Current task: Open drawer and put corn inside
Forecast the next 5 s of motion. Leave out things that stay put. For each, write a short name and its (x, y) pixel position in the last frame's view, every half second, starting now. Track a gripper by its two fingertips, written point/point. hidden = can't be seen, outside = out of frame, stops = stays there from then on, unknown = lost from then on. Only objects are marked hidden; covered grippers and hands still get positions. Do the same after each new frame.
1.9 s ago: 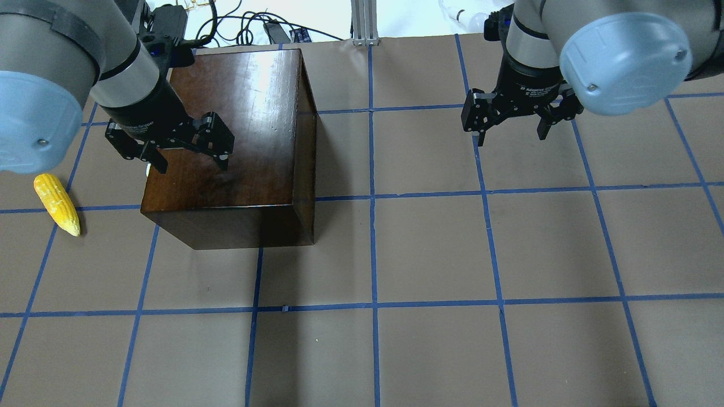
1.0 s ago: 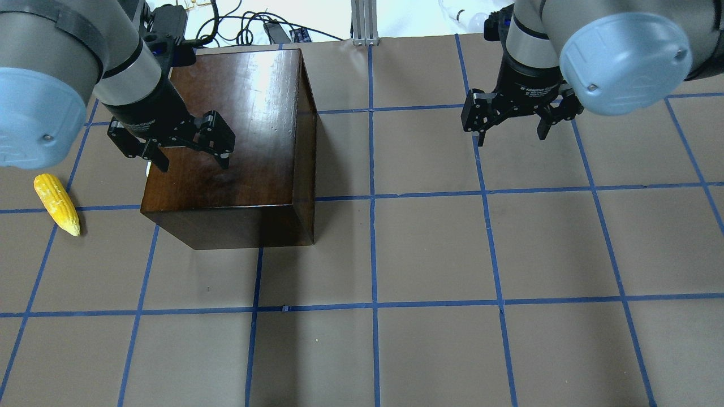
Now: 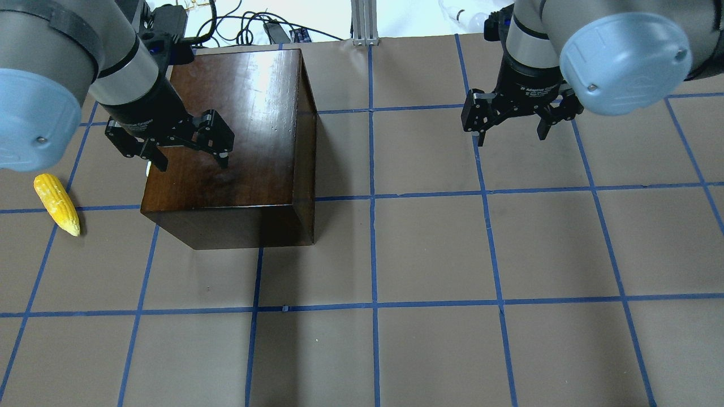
robot's left gripper: (169, 166)/(224, 163) (171, 165)/(226, 162) (167, 162)/(222, 159) (139, 147)/(193, 142) (86, 127)/(137, 123) (61, 122)/(105, 118) (68, 129)/(104, 124) (95, 142)/(125, 134) (120, 149)/(146, 138) (130, 156)/(154, 143) (135, 159)/(158, 146)

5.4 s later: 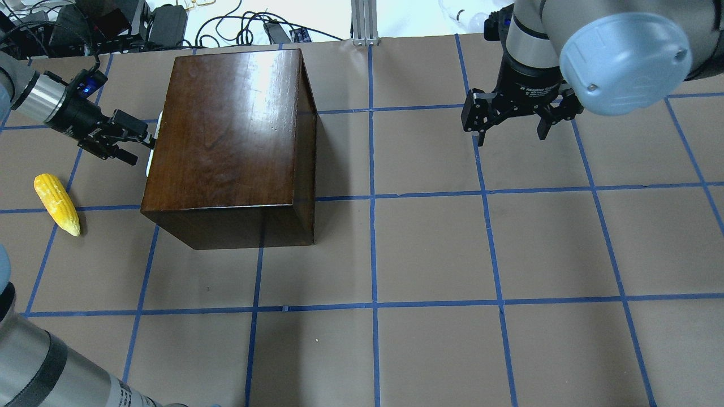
wooden drawer with white handle: (210, 145) (210, 145) (210, 145) (210, 145) (210, 145) (204, 145) (199, 146) (193, 146) (191, 147) (186, 147) (181, 147)
robot's left gripper: (138, 161)/(161, 148) (142, 162)/(164, 148) (144, 163)/(166, 149) (146, 166)/(168, 152) (142, 165)/(164, 152) (134, 166)/(155, 152) (129, 166)/(151, 152) (122, 167)/(144, 152) (119, 167)/(140, 152) (114, 167)/(136, 153) (109, 165)/(131, 152)

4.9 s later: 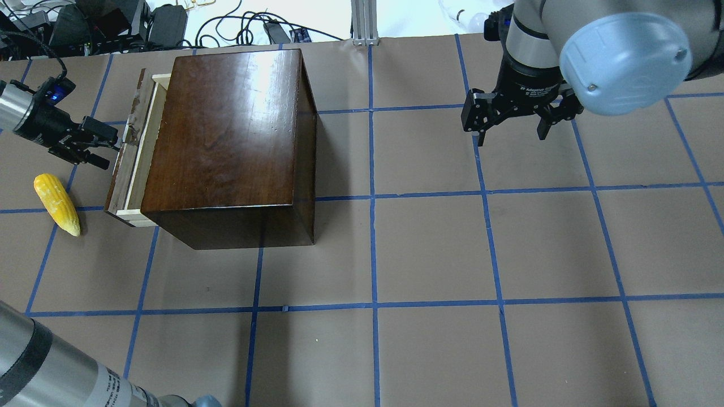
wooden drawer with white handle: (182, 147) (176, 147) (170, 148) (165, 148) (161, 149) (158, 149) stops
robot's left gripper: (110, 165)/(132, 152) (103, 166)/(125, 155) (94, 165)/(118, 154) (89, 167)/(113, 156) (84, 168)/(108, 158) (77, 163)/(102, 155) (72, 161)/(97, 153) (26, 157)/(57, 144) outside/(35, 153) (16, 189)/(52, 169) (16, 206)/(54, 185)

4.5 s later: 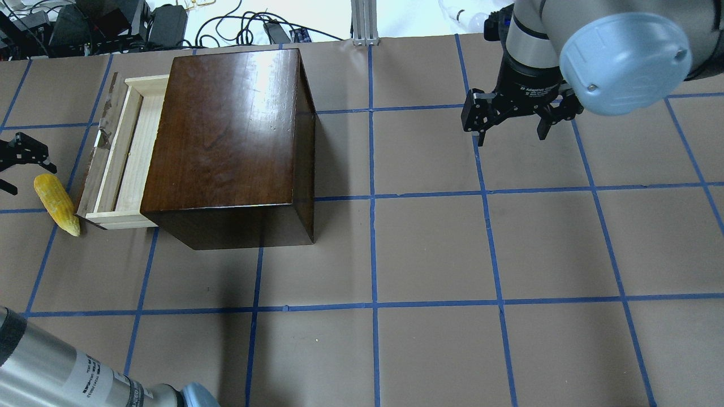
yellow corn cob: (58, 203) (58, 203) (58, 203) (58, 203) (50, 190) (29, 158) (27, 119) (74, 108) (128, 120) (140, 131) (143, 136)
robot's left gripper: (16, 190)/(52, 171) (16, 207)/(54, 185) (27, 209)/(63, 185) (41, 207)/(65, 191) (42, 187)/(56, 178) (11, 146)/(28, 138) (20, 102)/(32, 99) (80, 97)/(92, 95) (125, 112)/(136, 110) (141, 126)/(149, 125) (134, 128)/(152, 125)

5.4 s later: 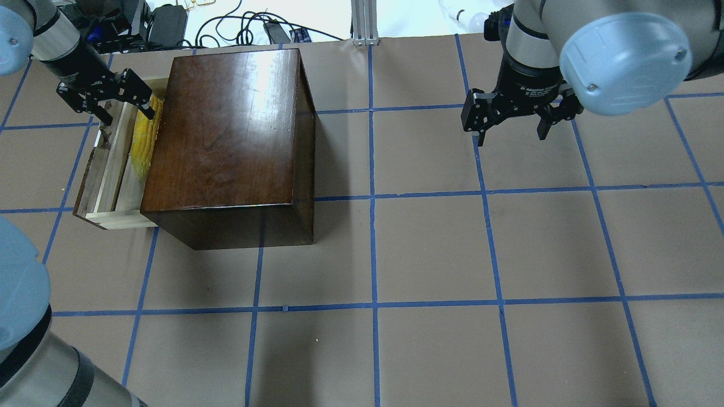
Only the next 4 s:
robot's left gripper: (113, 122)/(150, 117) (96, 103)/(139, 97) (116, 71)/(165, 75) (153, 79)/(203, 85) (180, 112)/(231, 112) (183, 139)/(236, 137) (178, 150)/(233, 149) stops

